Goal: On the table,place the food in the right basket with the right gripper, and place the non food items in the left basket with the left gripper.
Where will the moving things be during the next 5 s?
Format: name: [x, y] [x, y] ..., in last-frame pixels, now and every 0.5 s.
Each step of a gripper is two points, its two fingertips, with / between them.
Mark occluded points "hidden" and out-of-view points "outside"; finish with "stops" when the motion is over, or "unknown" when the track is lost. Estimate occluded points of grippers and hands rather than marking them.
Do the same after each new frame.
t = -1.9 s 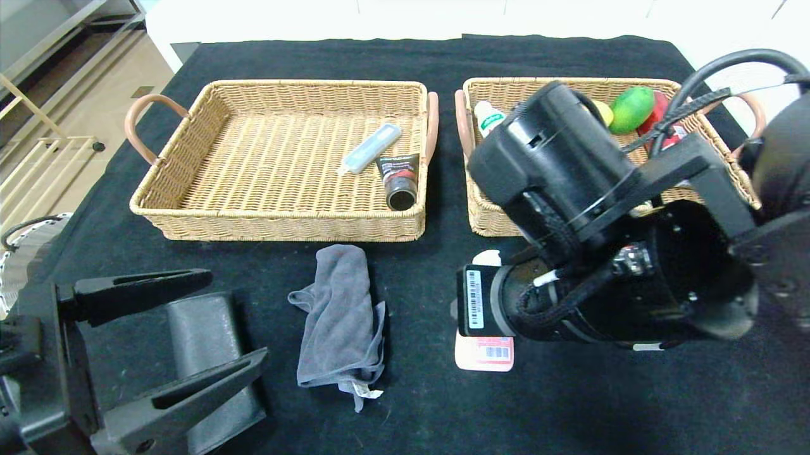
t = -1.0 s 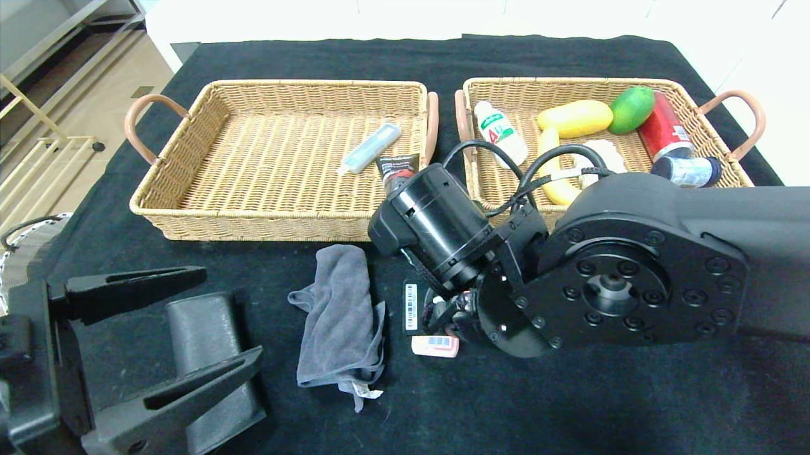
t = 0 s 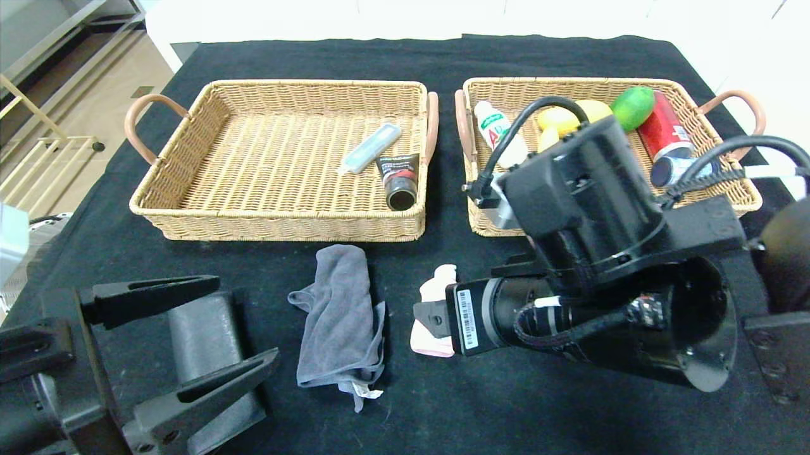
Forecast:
robot's left gripper: [221, 283]/[276, 356] [227, 285]/[283, 349] [222, 282]/[281, 344] [211, 266]/[278, 314] [226, 285]/[300, 305] [259, 289]/[336, 304] [297, 294]/[372, 304] [304, 308]/[377, 320] [314, 312]/[371, 321] [338, 322]/[345, 323] [337, 327]/[344, 329]
robot's right gripper: [413, 319]/[488, 303] [461, 344]/[510, 292] [492, 324]/[533, 263] [514, 328]/[551, 271] [521, 326]/[559, 269] [538, 325]/[575, 261] [547, 322]/[583, 256] [549, 318]/[586, 253] [545, 323]/[582, 257] [543, 326]/[580, 260] [536, 330]/[573, 265]

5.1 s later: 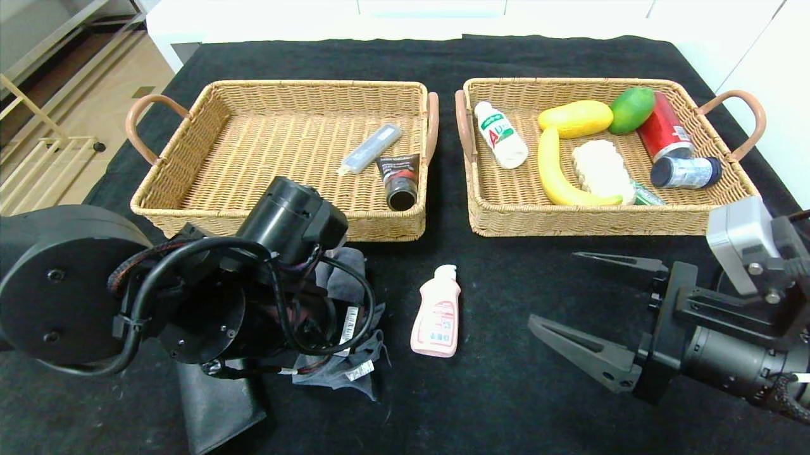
grey cloth: [335, 324] [313, 311] [277, 234] [258, 139] [271, 99] [291, 103] [306, 114] [322, 143] [344, 163] stops
robot's left gripper: [336, 326]/[343, 327] [313, 309]/[321, 311] [275, 236]/[283, 235] [254, 136]/[262, 133] [272, 104]/[279, 101] [294, 109]/[301, 106] [309, 116]/[315, 114] [292, 125]/[331, 113] [284, 135]/[338, 121] [314, 196]/[382, 197] [360, 232]/[436, 247]
robot's right gripper: [535, 331]/[571, 266] [534, 333]/[570, 268] [533, 336]/[570, 269] [532, 336]/[570, 269] [533, 338]/[570, 269] [534, 335]/[571, 267] [535, 333]/[573, 266] [536, 335]/[573, 266] [537, 335]/[574, 266] [543, 330]/[580, 260] [557, 328]/[594, 252]

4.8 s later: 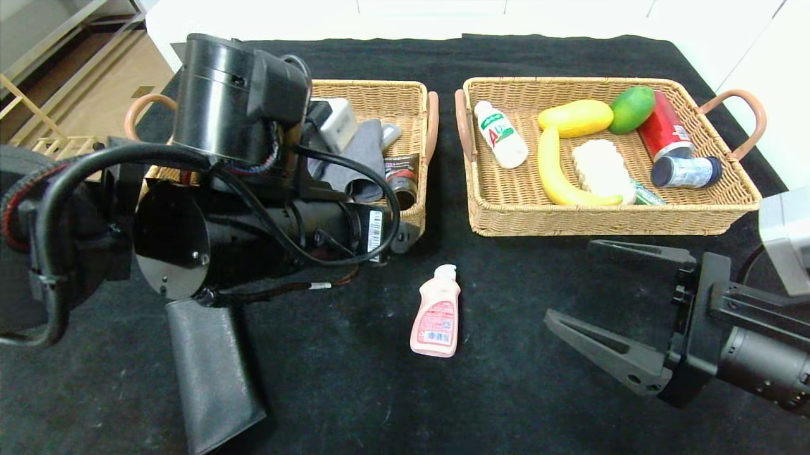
pink bottle: [437, 313] [437, 313] [437, 313] [437, 313] [437, 314] [438, 315] [438, 315] [413, 321] [373, 293] [334, 246] [307, 192]
robot's left gripper: [344, 220]/[417, 229] [383, 255]/[457, 274] [400, 284]/[472, 307] [406, 293]/[475, 316] [419, 301]/[462, 315] [425, 305]/[457, 317] [424, 305]/[457, 316] [402, 300]/[438, 311] [362, 287]/[400, 296] [329, 242]/[366, 245] [295, 192]/[331, 189]
robot's right gripper: [552, 326]/[589, 254] [565, 328]/[602, 249] [568, 328]/[605, 249] [566, 330]/[602, 251] [561, 332]/[598, 254] [556, 334]/[593, 257] [555, 334]/[592, 257] [556, 334]/[593, 257] [554, 338]/[590, 260] stops

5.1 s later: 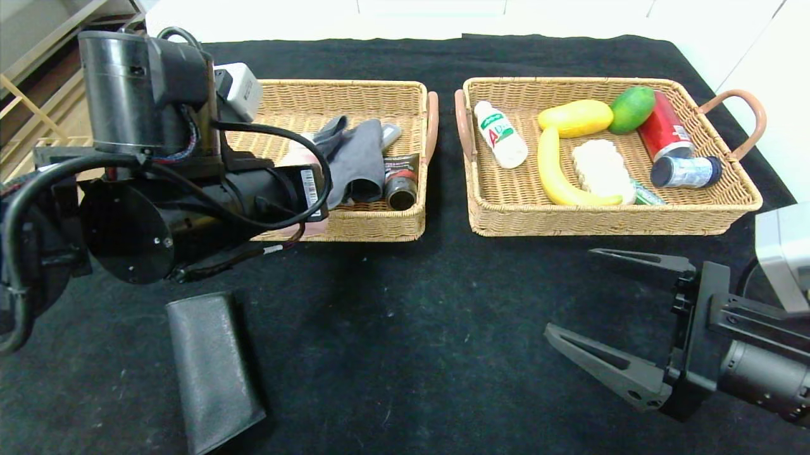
pink bottle: [304, 185] [311, 158] [312, 155] [314, 165] [315, 181] stops
robot's left gripper: [294, 186]/[330, 183] [304, 157]/[338, 153] [305, 154]/[337, 151] [299, 157]/[343, 152] [283, 158]/[343, 151] [217, 177]/[296, 172] [128, 242]/[224, 228] [133, 327]/[226, 295] [149, 381]/[238, 350] [159, 378]/[244, 347] [168, 380]/[253, 350]
robot's right gripper: [552, 340]/[588, 263] [549, 343]/[585, 266] [546, 347]/[582, 269] [545, 348]/[581, 269] [545, 348]/[581, 269] [543, 352]/[579, 273] [541, 356]/[577, 276] [541, 357]/[577, 276] [541, 359]/[577, 278] [537, 364]/[573, 281] [536, 367]/[572, 284]

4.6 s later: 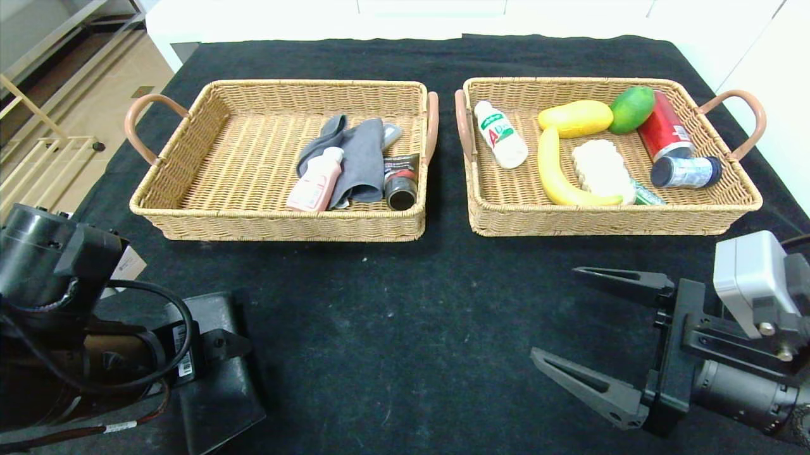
black leather wallet: [215, 370] [213, 372] [211, 373] [209, 373] [206, 374] [193, 336] [174, 272] [175, 206] [200, 137] [225, 120] [250, 136]
robot's left gripper: [161, 377]/[246, 346] [170, 380]/[254, 351] [183, 379]/[249, 356] [200, 373]/[236, 361] [201, 375]/[237, 363] [193, 364]/[227, 353] [168, 311]/[202, 303] [179, 191]/[211, 185] [211, 129]/[240, 125] [230, 110]/[255, 106] [242, 122]/[265, 119]

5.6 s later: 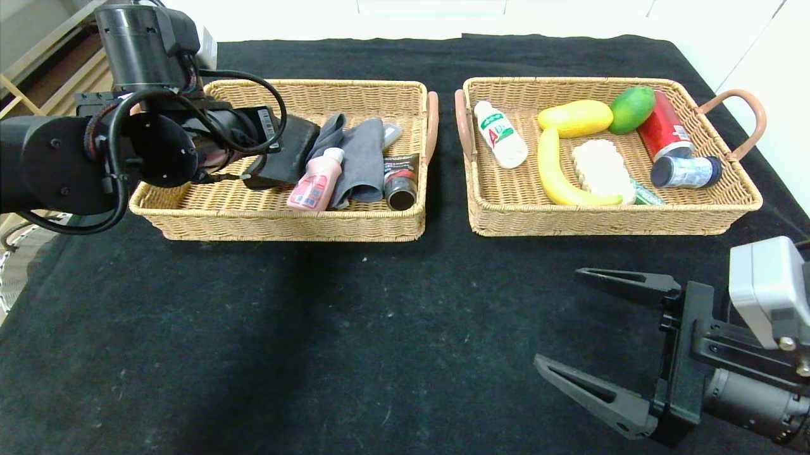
robot's left gripper: [236, 133]/[284, 126] [214, 139]/[279, 133] [168, 189]/[250, 189] [54, 226]/[157, 226] outside outside outside outside outside outside outside
robot's right gripper: [541, 372]/[575, 284] [547, 367]/[582, 279] [575, 320]/[614, 246] [657, 254]/[702, 206] outside outside outside outside outside outside outside

